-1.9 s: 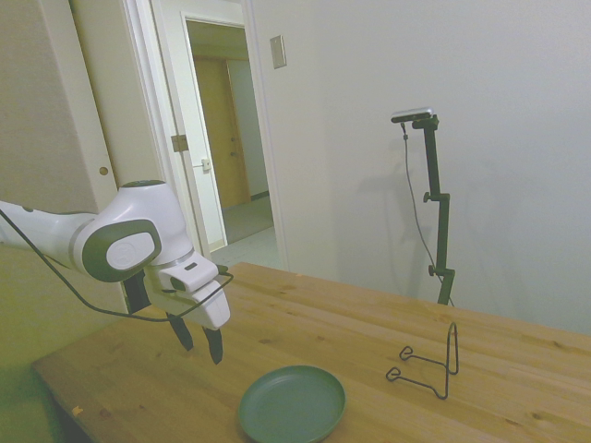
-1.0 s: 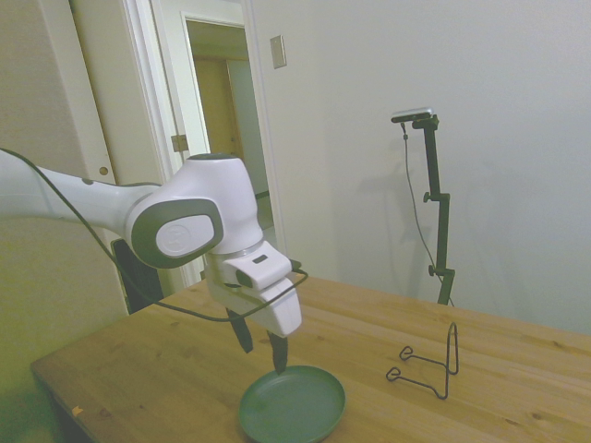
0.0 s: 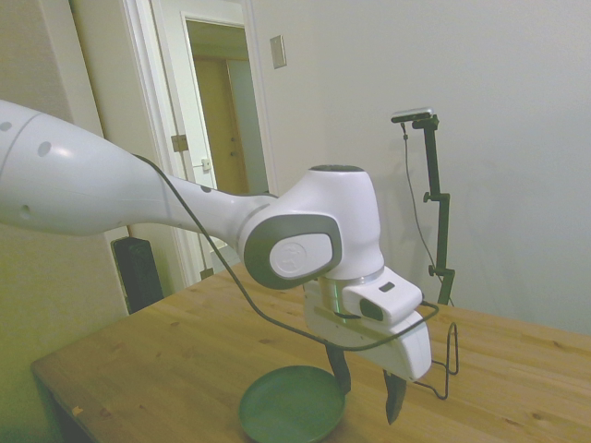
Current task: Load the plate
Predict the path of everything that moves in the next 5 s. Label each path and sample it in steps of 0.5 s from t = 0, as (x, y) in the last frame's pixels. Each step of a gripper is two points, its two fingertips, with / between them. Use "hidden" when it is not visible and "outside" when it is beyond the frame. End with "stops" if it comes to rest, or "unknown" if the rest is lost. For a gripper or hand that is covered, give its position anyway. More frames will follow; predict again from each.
green plate: (292, 405) (286, 404) (285, 403) (285, 403) (285, 403) (285, 403) (285, 403) (287, 402) (294, 397) (298, 386) (301, 345)
gripper: (389, 414)/(347, 388) (384, 440)/(342, 415) (374, 436)/(332, 412) (362, 417)/(322, 395) (358, 423)/(318, 400) (356, 425)/(317, 403) (354, 425)/(318, 403) (342, 421)/(325, 410) (334, 413)/(331, 410) (335, 395)/(335, 395) (334, 346)/(334, 346)

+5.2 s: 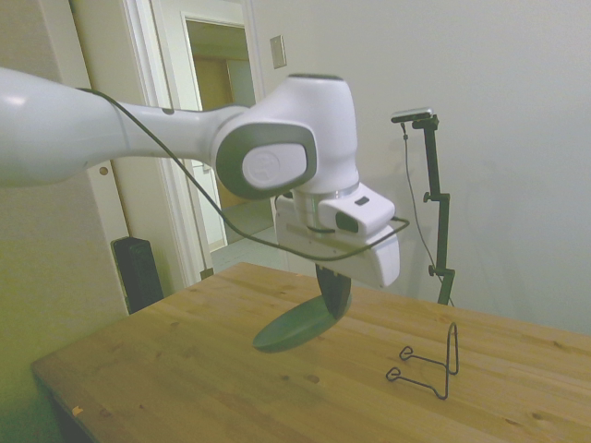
green plate: (302, 322) (356, 312) (410, 303) (426, 297) (432, 291) (442, 291) (452, 293) (444, 310) (435, 323) (434, 329) (434, 333)
gripper: (335, 322)/(335, 322) (383, 281)/(383, 281) (439, 278)/(439, 278) (453, 266)/(453, 266) (457, 257)/(457, 257) (455, 255)/(455, 255) (473, 255)/(473, 255) (462, 271)/(462, 271) (450, 286)/(450, 286) (447, 294)/(447, 294) (448, 295)/(448, 295)

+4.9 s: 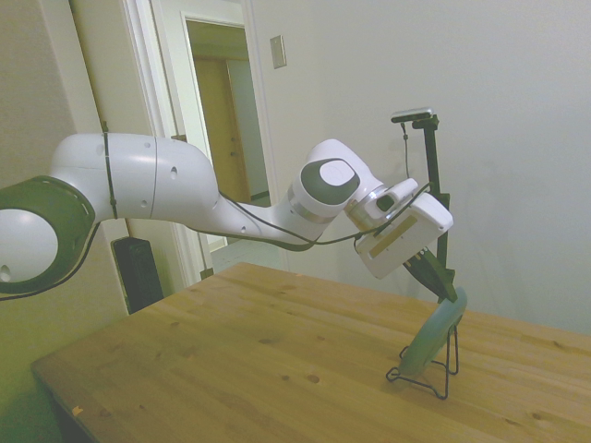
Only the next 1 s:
gripper: (448, 295)/(448, 295) (449, 295)/(449, 295) (450, 283)/(437, 290)

